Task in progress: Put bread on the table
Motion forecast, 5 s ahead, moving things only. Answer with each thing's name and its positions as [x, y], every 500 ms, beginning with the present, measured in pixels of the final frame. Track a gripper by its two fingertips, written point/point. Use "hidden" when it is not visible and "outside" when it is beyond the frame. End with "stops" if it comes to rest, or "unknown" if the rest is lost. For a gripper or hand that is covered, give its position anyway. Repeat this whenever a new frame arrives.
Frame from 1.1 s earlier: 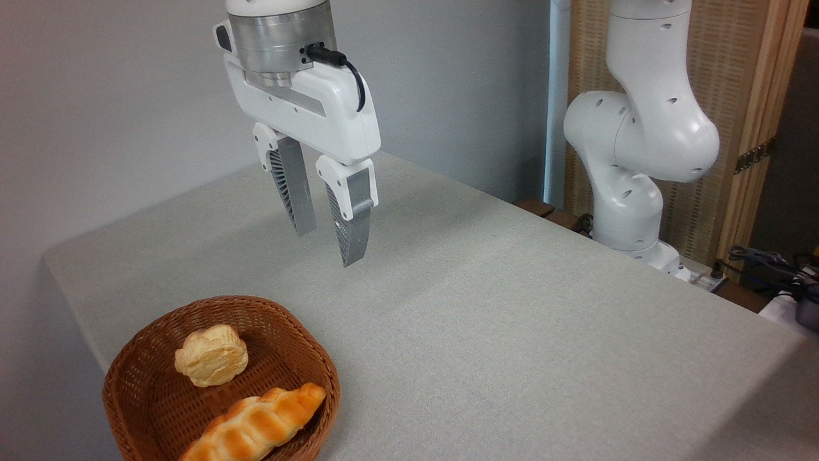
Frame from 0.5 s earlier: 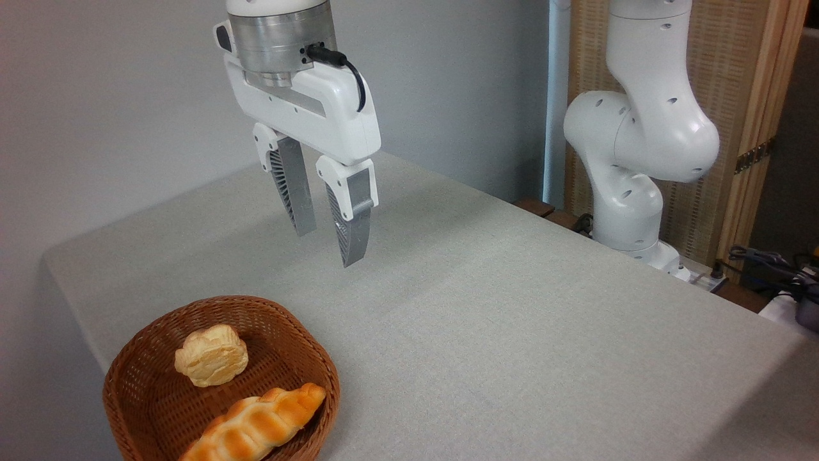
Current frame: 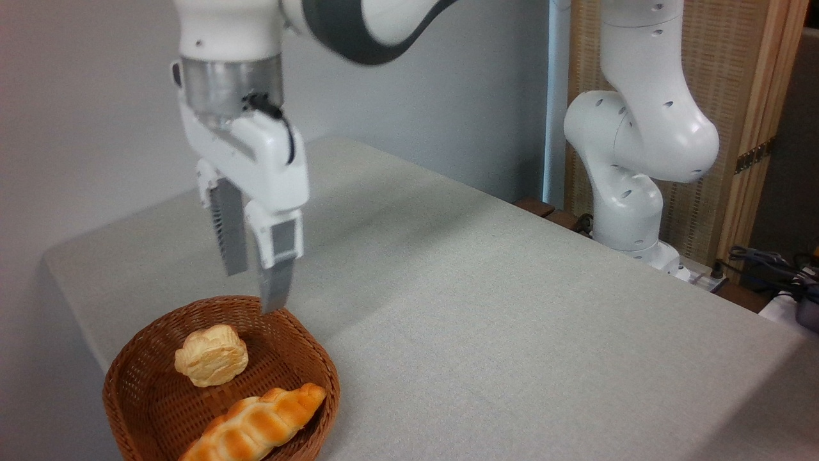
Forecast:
round bread roll: [211, 356] [211, 356] [211, 357] [214, 353] [246, 311] [318, 260] [348, 268] [361, 287] [374, 306] [380, 315] [381, 318]
robot gripper: [237, 273]/[273, 311] [207, 321]/[232, 361] [206, 335]/[226, 366] [211, 338]/[224, 352] [240, 292]/[254, 307] [309, 245]/[325, 258] [340, 255]/[354, 267] [353, 272]/[367, 284] [367, 289]/[379, 302] [351, 271]/[375, 289] [314, 230]/[360, 255]

